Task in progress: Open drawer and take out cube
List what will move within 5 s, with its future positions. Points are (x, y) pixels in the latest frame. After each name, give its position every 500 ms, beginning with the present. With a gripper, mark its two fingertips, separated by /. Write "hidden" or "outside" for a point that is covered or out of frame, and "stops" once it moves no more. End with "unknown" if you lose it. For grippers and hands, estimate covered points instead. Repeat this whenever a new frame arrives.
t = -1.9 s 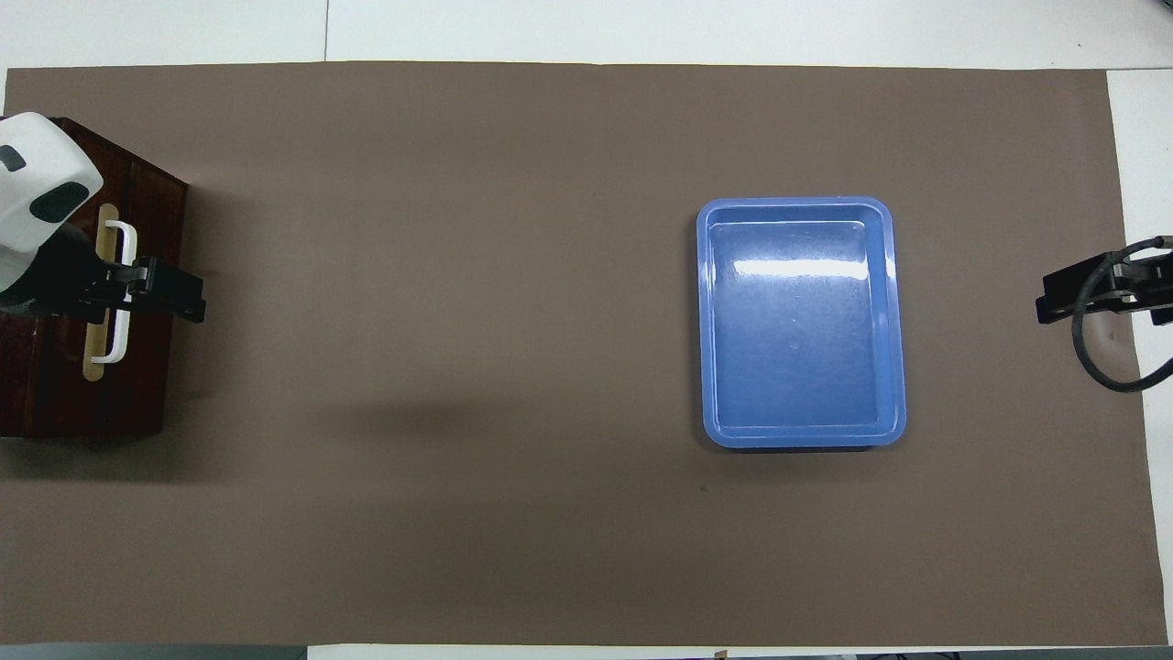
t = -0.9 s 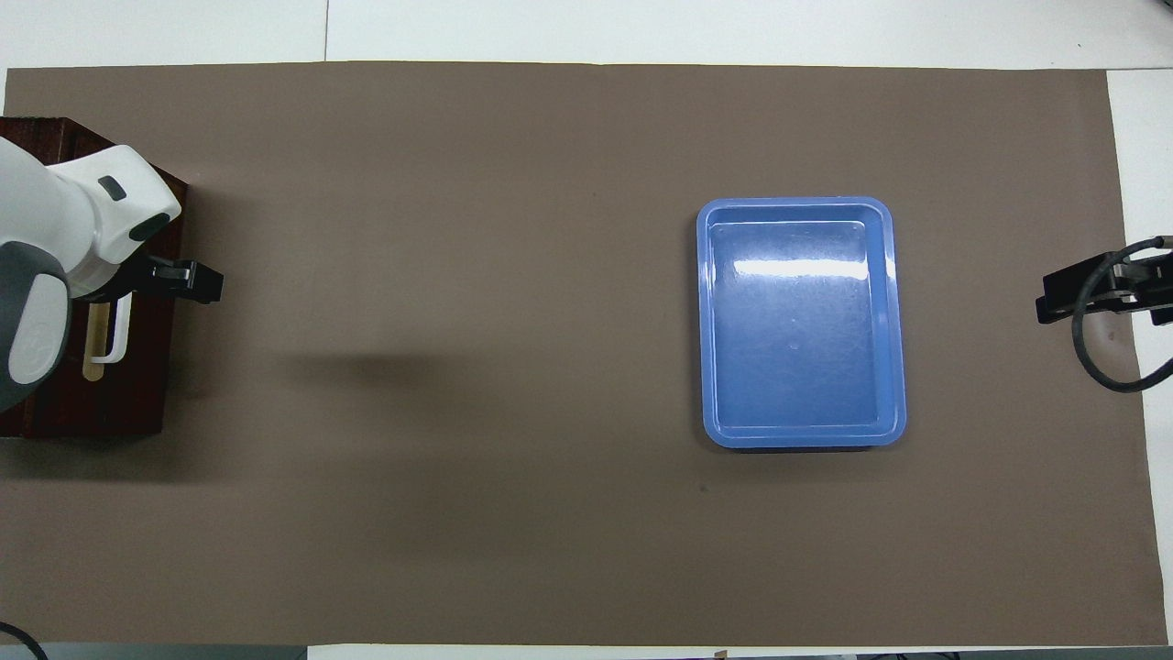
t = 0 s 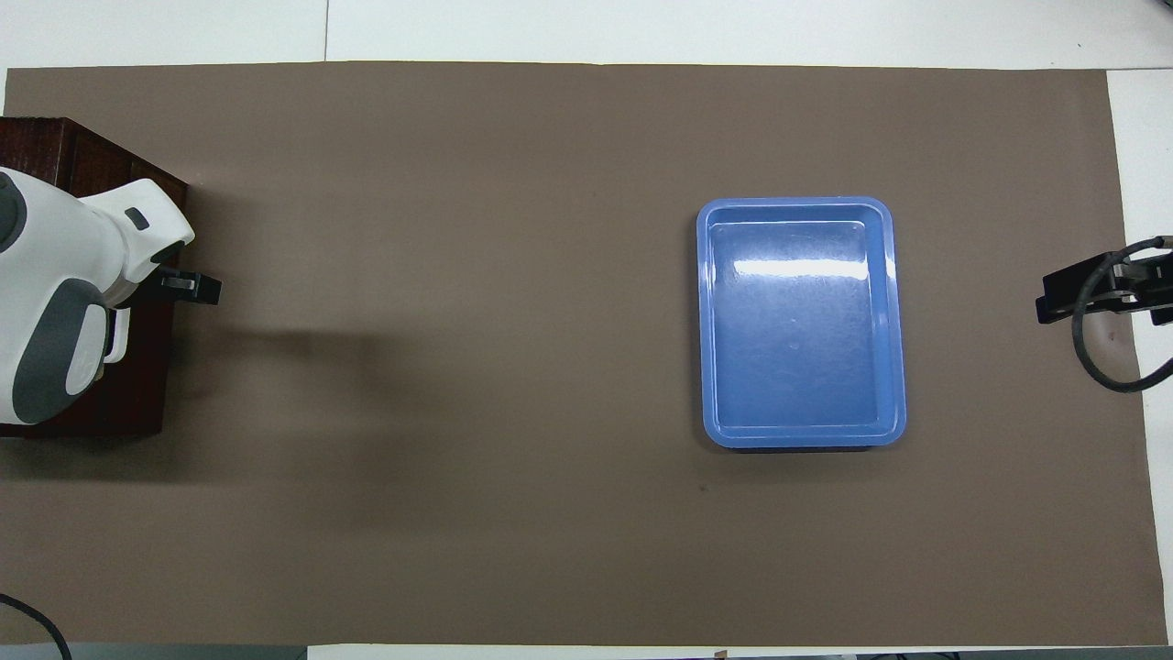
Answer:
wooden drawer with white handle: (26, 286) (26, 286) (26, 286) (51, 286) (109, 287) (137, 288) stops
robot's left gripper: (200, 292)/(117, 280) (202, 297)/(121, 285) (209, 299)/(130, 285) (252, 302)/(176, 282) (310, 313)/(238, 289) (294, 310)/(215, 286) (266, 247)/(173, 255) (129, 216)/(59, 277) (123, 227)/(101, 303) (143, 242)/(130, 315) (154, 251)/(142, 322)

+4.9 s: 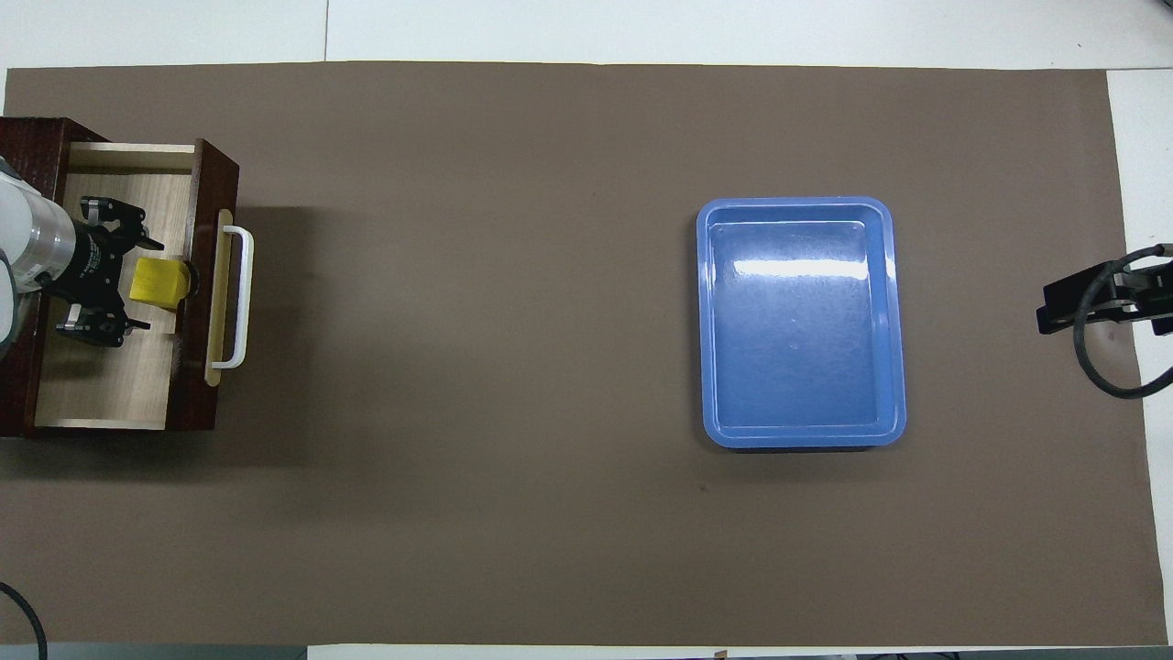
yellow cube: (159, 282) (159, 284) (148, 267) (244, 248) (362, 255) (431, 266) (445, 268) stops
robot's left gripper: (154, 249)/(142, 322) (157, 268)/(151, 310) (113, 239)/(104, 286) (297, 226)/(299, 275) (410, 244)/(416, 292) (419, 247)/(425, 295) (420, 248)/(426, 296) (420, 250)/(426, 297) (421, 250)/(427, 297) (423, 253)/(428, 300) (426, 260)/(431, 307)
robot's right gripper: (1154, 322)/(1046, 321) (1051, 349)/(963, 320) (916, 367)/(860, 302) (743, 343)/(717, 263) (645, 364)/(625, 286) (548, 347)/(535, 274) (512, 316)/(504, 239) (490, 328)/(475, 251) (477, 324)/(464, 245) (467, 331)/(453, 252) (462, 305)/(455, 259)

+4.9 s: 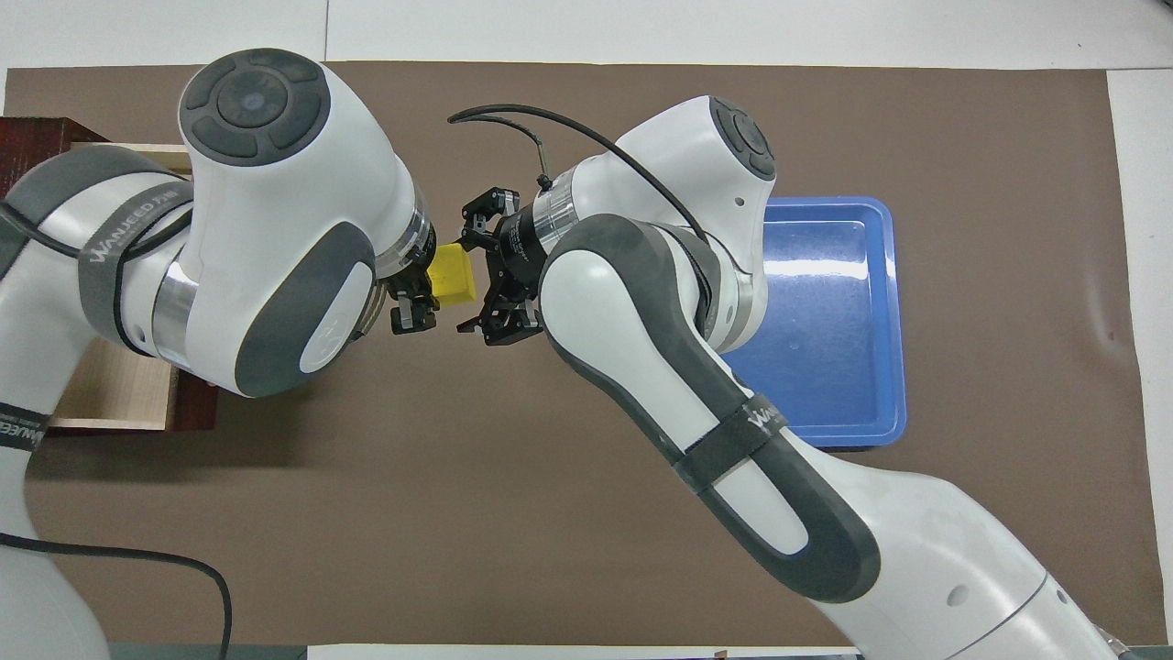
wooden drawer with white handle: (137, 288) (137, 288) (137, 288) (137, 288) (134, 289) (79, 288) (24, 288) stops
yellow cube: (449, 275) (453, 277) (458, 272) (515, 228) (685, 193) (794, 230) (841, 331) (850, 362) (844, 375) stops
robot's left gripper: (425, 260)/(431, 307) (426, 260)/(431, 307) (419, 239)/(419, 320) (310, 241)/(302, 316) (216, 233)/(202, 307) (155, 234)/(131, 307) (92, 241)/(62, 314) (96, 241)/(64, 315) (183, 278)/(118, 348) (166, 315)/(66, 345) (143, 316)/(41, 336)
robot's right gripper: (463, 308)/(455, 257) (462, 305)/(455, 259) (462, 304)/(455, 258) (524, 254)/(521, 209) (685, 214)/(679, 170) (808, 254)/(800, 213) (843, 348)/(831, 310) (852, 376)/(843, 339) (847, 389)/(838, 352) (844, 399)/(835, 362) (856, 409)/(842, 345)

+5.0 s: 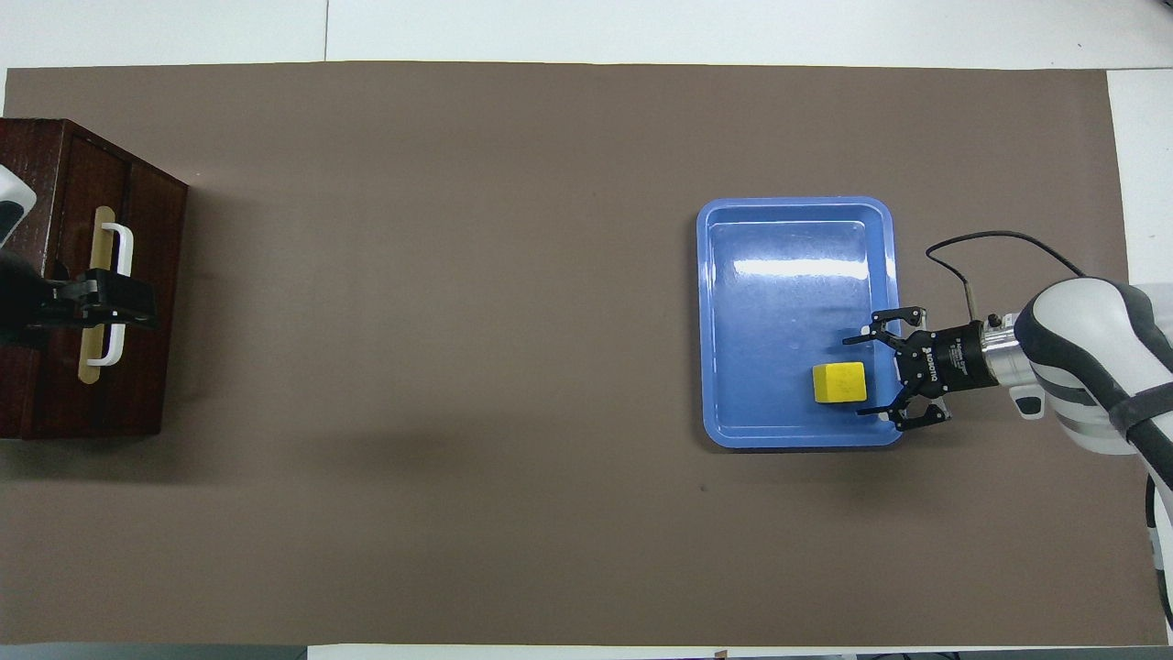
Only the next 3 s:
robot's left gripper: (148, 316)/(46, 335) (156, 313)/(54, 329) (186, 298)/(89, 304) (198, 303)/(104, 300) (195, 294)/(100, 291) (194, 294)/(98, 291) unknown
robot's right gripper: (858, 407)/(844, 343) (919, 366)/(887, 295) (1025, 315)/(956, 275) (1079, 286)/(983, 277) (1127, 313)/(1023, 318) (1127, 338)/(1023, 342) unknown

